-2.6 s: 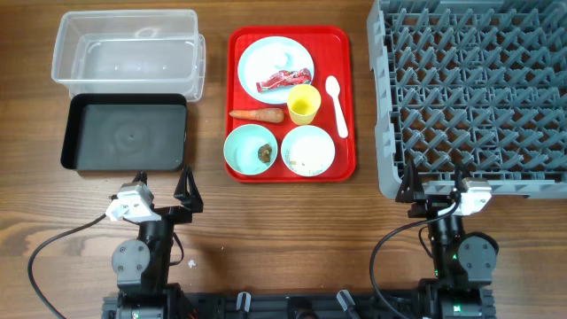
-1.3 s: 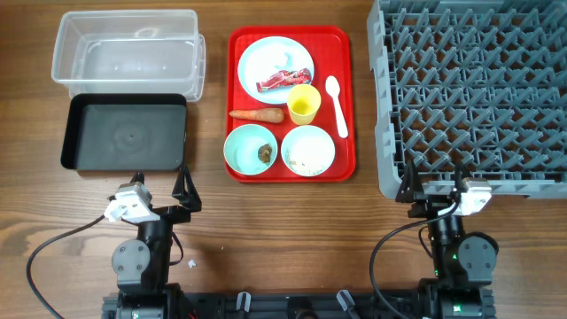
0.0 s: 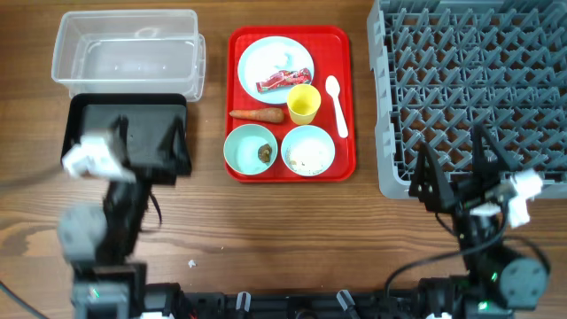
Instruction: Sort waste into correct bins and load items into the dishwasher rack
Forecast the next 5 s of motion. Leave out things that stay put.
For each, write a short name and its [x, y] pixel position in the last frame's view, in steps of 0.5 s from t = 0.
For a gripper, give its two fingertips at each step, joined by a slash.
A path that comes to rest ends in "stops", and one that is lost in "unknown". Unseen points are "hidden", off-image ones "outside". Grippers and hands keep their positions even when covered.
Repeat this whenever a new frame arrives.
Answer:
crumpled white napkin: [277, 56] [277, 56] [277, 56] [277, 56] hidden hidden hidden hidden [165, 67] [149, 67] [149, 67]
robot's left gripper: [126, 113]/[178, 114] [159, 33]/[210, 30] [234, 19]/[276, 24] [260, 53]/[298, 49] [279, 59]/[303, 57] [287, 61]/[287, 61] [277, 46]/[277, 46] [176, 27]/[176, 27] [144, 45]/[182, 25] [225, 35]/[264, 45] [257, 60]/[287, 80]
robot's right gripper: [422, 140]/[474, 121] [389, 83]/[433, 69] [393, 84]/[439, 76] [389, 105]/[433, 101] stops

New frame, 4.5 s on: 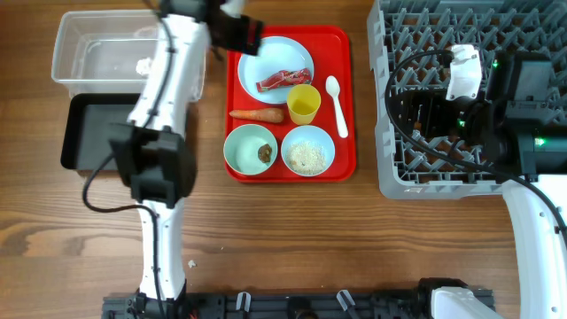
red candy wrapper: [283, 80] [283, 80] [280, 76] [260, 56] [241, 35] [204, 50] [173, 61] stops
robot's left gripper: [225, 35]/[264, 45] [257, 60]/[287, 80] [267, 72]/[291, 89] [282, 81]/[282, 81] [234, 34]/[234, 34] [143, 49]/[165, 37] [161, 45]/[198, 30] [252, 78]/[289, 78] [270, 91]/[305, 99] [279, 94]/[296, 97] [287, 97]/[287, 97]
robot's right gripper: [389, 102]/[433, 97] [389, 102]/[433, 98] [389, 102]/[433, 97] [389, 101]/[433, 97] [389, 100]/[433, 96] [389, 98]/[434, 94] [389, 96]/[433, 92] [391, 82]/[434, 83] stops

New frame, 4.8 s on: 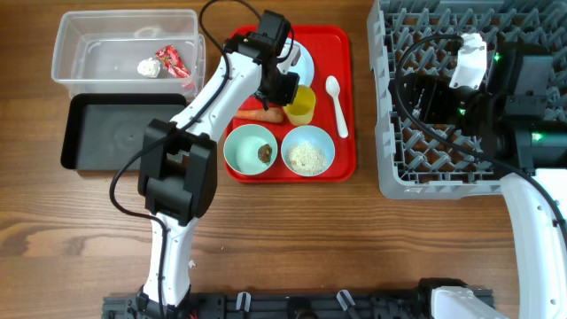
yellow cup: [299, 105] [308, 93] [295, 56] [306, 60] [308, 61] [308, 62] [339, 70] [382, 99] [418, 138] [421, 155] [417, 162]
robot's left gripper: [285, 98]/[290, 99] [297, 88]/[297, 88] [285, 58]/[285, 58] [302, 67]/[302, 67] [305, 68]/[305, 68] [305, 69]/[305, 66] [306, 71]/[308, 63] [284, 84]/[296, 78] [264, 93]/[280, 88] [262, 93]/[278, 89] [245, 78]/[269, 74]
robot's right gripper: [391, 85]/[433, 87] [386, 74]/[427, 73] [342, 72]/[371, 51] [308, 79]/[324, 55] [306, 78]/[318, 60] [307, 75]/[317, 62] [342, 68]/[355, 67] [415, 89]/[444, 98] [416, 134]/[446, 143] [402, 145]/[441, 155] [404, 96]/[448, 107]

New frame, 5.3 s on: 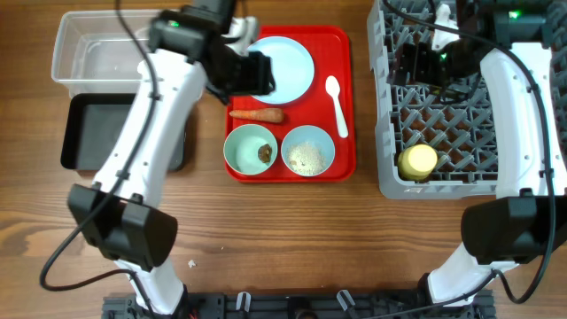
green bowl: [250, 149] [250, 149] [250, 149] [248, 153] [243, 160] [241, 155] [239, 150] [238, 145] [239, 141] [242, 138] [246, 138]
robot's left gripper: [247, 90]/[277, 90] [264, 136]/[290, 137] [253, 164]/[274, 170] [263, 165]/[269, 168] [262, 173]/[265, 174] [259, 170]/[267, 173] [251, 157]/[261, 162] [257, 155]/[257, 155] [259, 146]/[259, 146] [261, 144]/[261, 144] [261, 143]/[266, 145]

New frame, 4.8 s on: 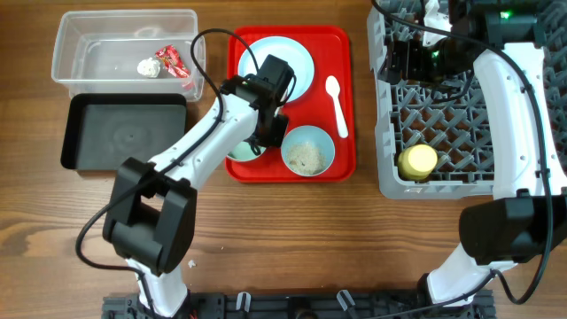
green bowl: [245, 138] [248, 139] [251, 139] [250, 139] [249, 139] [244, 137] [231, 130] [219, 124] [184, 116] [136, 107] [123, 103]
brown food scrap: hidden hidden [263, 143] [261, 143] [260, 144] [259, 144] hidden hidden hidden hidden [128, 142]
robot's left gripper: [264, 137]/[266, 138] [256, 139]/[270, 144] [259, 129]/[275, 133] [264, 125]/[277, 124] [263, 131]/[276, 131] [272, 130]/[272, 130] [268, 134]/[269, 134] [257, 112]/[257, 112] [176, 97]/[176, 97] [116, 93]/[116, 93] [107, 95]/[107, 95]

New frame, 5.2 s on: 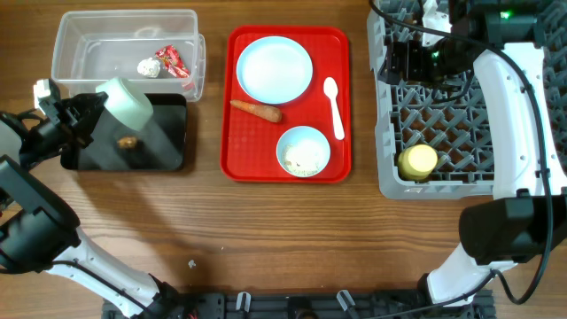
green bowl: [125, 103] [187, 69] hidden hidden hidden [283, 66] stops
blue bowl of rice: [303, 152] [303, 152] [303, 152] [303, 152] [303, 152] [303, 152] [303, 152] [306, 145] [307, 144] [280, 125] [259, 111]
robot's left gripper: [107, 96]/[107, 96] [159, 64]/[159, 64] [296, 75]/[296, 75] [278, 69]/[306, 84] [276, 83]/[314, 101] [328, 144]/[356, 165] [323, 154]/[337, 161] [327, 157]/[334, 160] [330, 157]/[330, 157] [315, 142]/[315, 142] [244, 102]/[244, 102]

